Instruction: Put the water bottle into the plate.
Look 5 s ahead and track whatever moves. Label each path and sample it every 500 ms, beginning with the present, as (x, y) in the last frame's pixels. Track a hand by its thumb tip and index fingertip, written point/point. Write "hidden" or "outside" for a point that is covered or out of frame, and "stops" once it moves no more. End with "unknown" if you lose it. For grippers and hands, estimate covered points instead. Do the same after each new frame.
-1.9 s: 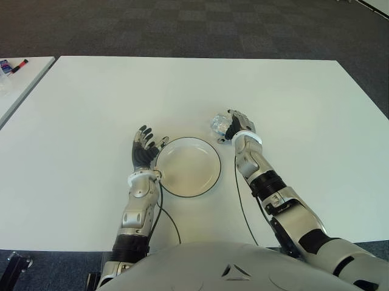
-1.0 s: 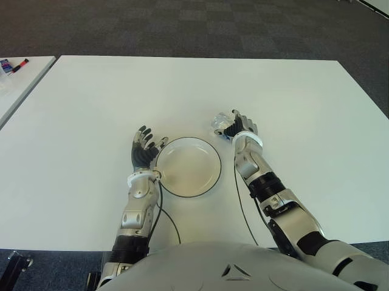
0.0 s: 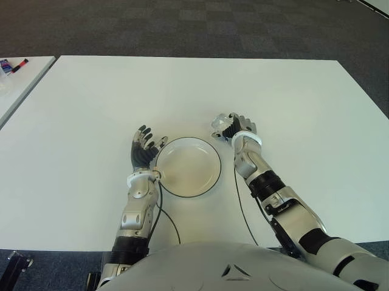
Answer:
clear water bottle with blue cap: (226, 128) (226, 127) (227, 127) (227, 125) (226, 123) (227, 121) (227, 119) (228, 116) (228, 115) (228, 113) (229, 111)
left robot hand: (167, 137)/(145, 126) (166, 137)/(144, 126) (165, 137)/(144, 126) (164, 137)/(143, 126) (161, 136)/(142, 127) (159, 136)/(141, 127) (157, 136)/(140, 127) stops
right robot hand: (212, 135)/(229, 116) (212, 135)/(229, 115) (213, 135)/(229, 114) (214, 132)/(229, 112) (215, 131)/(230, 111) (216, 128)/(231, 110) (216, 126)/(232, 108) (216, 123)/(232, 107) (215, 121)/(232, 105) (213, 120)/(231, 103) (211, 118)/(231, 100)

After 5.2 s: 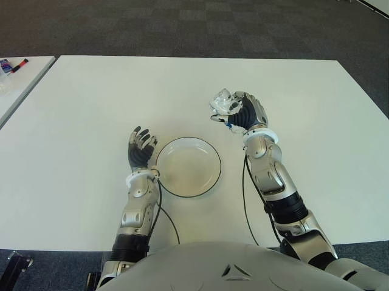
clear water bottle with blue cap: (229, 110) (230, 110) (225, 115) (212, 128) (198, 141) (195, 145) (195, 147) (193, 150) (190, 155) (188, 160) (188, 161)
left robot hand: (155, 136)/(139, 127) (156, 136)/(140, 126) (156, 135)/(140, 125) (157, 133)/(140, 124) (157, 132)/(139, 122) (156, 131)/(139, 122) (156, 131)/(139, 122) (155, 132)/(140, 122) (158, 131)/(141, 123) (162, 132)/(140, 122) (161, 131)/(140, 121)
right robot hand: (211, 118)/(232, 99) (211, 118)/(233, 99) (207, 124)/(227, 103) (195, 139)/(211, 115) (184, 154)/(196, 126) (182, 158)/(192, 130) (182, 160)/(192, 132) (181, 163)/(190, 136) (177, 170)/(185, 142) (176, 176)/(182, 146) (175, 177)/(180, 146)

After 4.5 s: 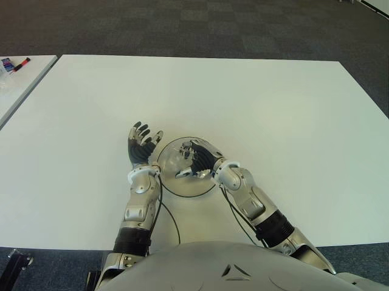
clear water bottle with blue cap: (188, 160) (188, 161) (187, 161) (187, 162) (188, 163) (188, 162) (188, 161) (189, 160) (191, 158) (193, 153) (195, 147)
right robot hand: (176, 176)/(182, 146) (175, 177)/(180, 146) (175, 178)/(178, 146) (177, 178)/(174, 145) (179, 181)/(171, 142) (180, 179)/(171, 140) (181, 178)/(173, 139) (181, 177)/(173, 138) (183, 175)/(176, 135) (184, 170)/(177, 126) (184, 164)/(179, 117)

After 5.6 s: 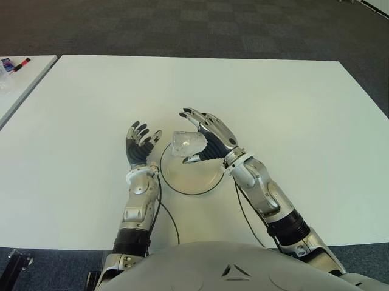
clear water bottle with blue cap: (196, 145) (196, 145) (196, 148) (196, 150) (196, 152) (197, 151) (197, 151) (196, 152) stops
right robot hand: (183, 162)/(179, 114) (184, 162)/(179, 115) (185, 165)/(180, 120) (186, 168)/(181, 125) (187, 169)/(181, 127) (188, 168)/(181, 127) (188, 167)/(181, 127) (189, 168)/(179, 128) (189, 168)/(179, 128) (188, 169)/(177, 129) (188, 170)/(176, 130)

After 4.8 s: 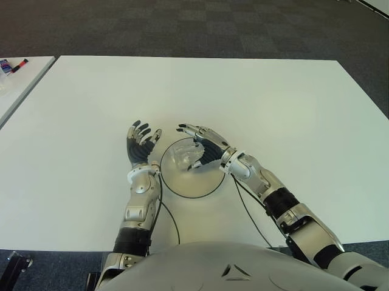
right robot hand: (188, 170)/(176, 130) (188, 170)/(176, 131) (187, 170)/(176, 130) (187, 170)/(176, 131) (185, 170)/(177, 131) (183, 169)/(181, 137) (183, 167)/(183, 139) (183, 167)/(183, 139) (183, 166)/(183, 138) (181, 165)/(178, 128) (182, 165)/(178, 125)

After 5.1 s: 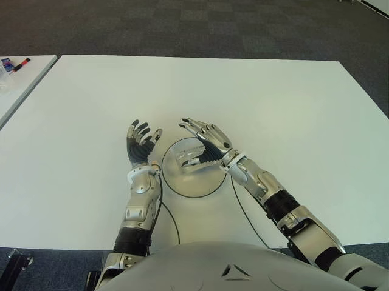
right robot hand: (182, 165)/(179, 125) (182, 164)/(180, 124) (182, 164)/(180, 124) (183, 160)/(183, 120) (192, 149)/(196, 105) (210, 136)/(223, 92) (217, 130)/(236, 87) (226, 128)/(246, 99) (230, 126)/(241, 111) (229, 127)/(237, 117) (228, 129)/(238, 120)

